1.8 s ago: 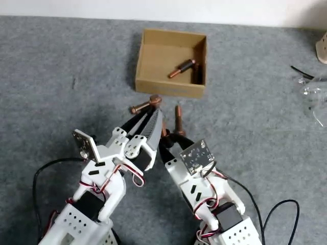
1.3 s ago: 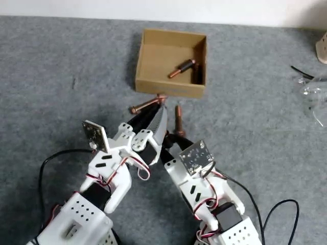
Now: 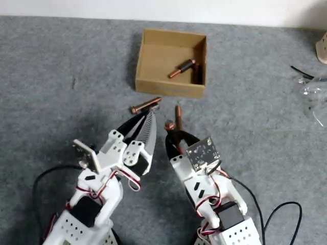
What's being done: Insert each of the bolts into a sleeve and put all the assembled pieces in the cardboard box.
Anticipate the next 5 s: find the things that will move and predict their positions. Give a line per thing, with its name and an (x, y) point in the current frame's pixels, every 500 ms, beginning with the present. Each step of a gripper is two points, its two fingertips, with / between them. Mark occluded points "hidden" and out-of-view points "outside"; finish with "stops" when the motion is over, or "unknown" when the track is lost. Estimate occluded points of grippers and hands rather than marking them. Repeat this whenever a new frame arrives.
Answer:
copper bolt: (175, 137) (178, 136) (185, 133) (193, 131) (196, 122) (196, 85) (197, 50) hidden hidden (195, 78) hidden
black sleeve: (174, 136) (177, 135) (184, 132) (192, 130) (195, 120) (195, 83) (196, 47) hidden hidden (195, 79) hidden
cardboard box: (172, 63) (172, 63) (172, 63) (172, 63) (172, 63) (172, 63) (172, 63) (172, 63) (174, 64) (177, 66) (178, 66)
copper bolt with black sleeve: (182, 68) (182, 68) (182, 68) (182, 68) (182, 68) (182, 68) (182, 68) (181, 68) (178, 67) (173, 64) (171, 63)
left gripper: (149, 110)/(152, 111) (123, 102)/(138, 104) (107, 101)/(117, 102) (104, 108)/(107, 109) (104, 114)/(107, 115) (105, 115)/(107, 116) (105, 115)/(108, 116) (105, 115)/(108, 116) (103, 115)/(106, 116) (100, 114)/(103, 115) (99, 114)/(102, 115)
right gripper: (169, 136)/(178, 131) (172, 135)/(181, 130) (179, 132)/(189, 128) (186, 130)/(196, 126) (189, 121)/(200, 117) (190, 85)/(201, 81) (191, 55)/(202, 53) (188, 67)/(198, 65) (189, 68)/(201, 67) (192, 62)/(208, 61) (178, 60)/(195, 57)

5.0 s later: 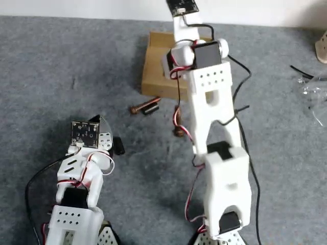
right gripper: (178, 60)/(195, 57) (161, 91)/(176, 84) (147, 108)/(160, 98) (142, 114)/(154, 103) (142, 112)/(154, 101) (143, 112)/(155, 101) (145, 113)/(156, 103) stops

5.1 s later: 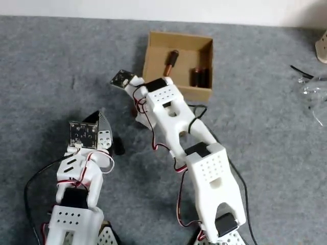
left gripper: (98, 110)/(100, 112) (98, 110)/(100, 112) (98, 110)/(100, 112) (98, 110)/(100, 112) (98, 110)/(100, 112) (98, 110)/(100, 112) (93, 110)/(96, 112) (88, 110)/(90, 111) stops
right gripper: (147, 111)/(157, 103) (146, 111)/(157, 102) (145, 111)/(156, 102) (144, 111)/(155, 102) (146, 110)/(156, 100) (147, 112)/(158, 102) (148, 110)/(158, 101) (148, 107)/(159, 98) (143, 109)/(154, 100) (138, 113)/(149, 103) (134, 117)/(145, 107)

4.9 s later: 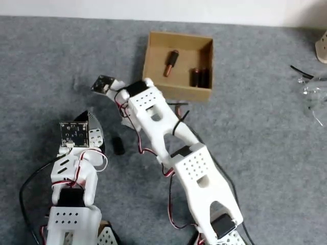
left gripper: (87, 110)/(89, 111) (87, 110)/(89, 111) (87, 110)/(89, 111) (87, 110)/(89, 111) (87, 110)/(89, 111) (87, 110)/(89, 111) (87, 110)/(89, 111) (87, 110)/(89, 111) (98, 99)/(103, 107) (108, 87)/(117, 103) (118, 91)/(125, 107)
right gripper: (133, 116)/(145, 106) (138, 118)/(146, 110) (146, 113)/(153, 106) (154, 106)/(161, 99) (157, 102)/(165, 96) (162, 102)/(170, 97) (170, 121)/(179, 116) (180, 140)/(190, 135) (190, 139)/(199, 136) (199, 138)/(209, 136) (199, 136)/(209, 134)

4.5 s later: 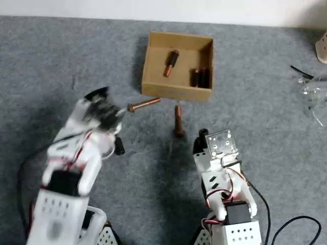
left gripper: (108, 87)/(117, 103) (118, 91)/(125, 107) (127, 95)/(133, 110) (136, 99)/(142, 114) (139, 97)/(144, 111) (138, 98)/(143, 112) (135, 100)/(140, 114) (132, 101)/(137, 115) (129, 96)/(134, 110) (132, 92)/(136, 107) (133, 97)/(136, 112)

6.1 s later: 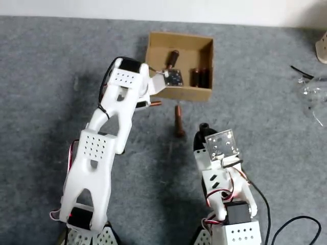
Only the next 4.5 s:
copper bolt: (145, 105) (141, 105) (128, 108) (105, 125) (82, 142) (82, 135) stops
left gripper: (137, 103)/(138, 109) (133, 102)/(134, 108) (120, 107)/(121, 112) (96, 124)/(97, 130) (74, 140)/(76, 148) (71, 126)/(80, 138) (64, 124)/(86, 121) (77, 141)/(96, 130) (80, 143)/(93, 129) (77, 143)/(89, 129)

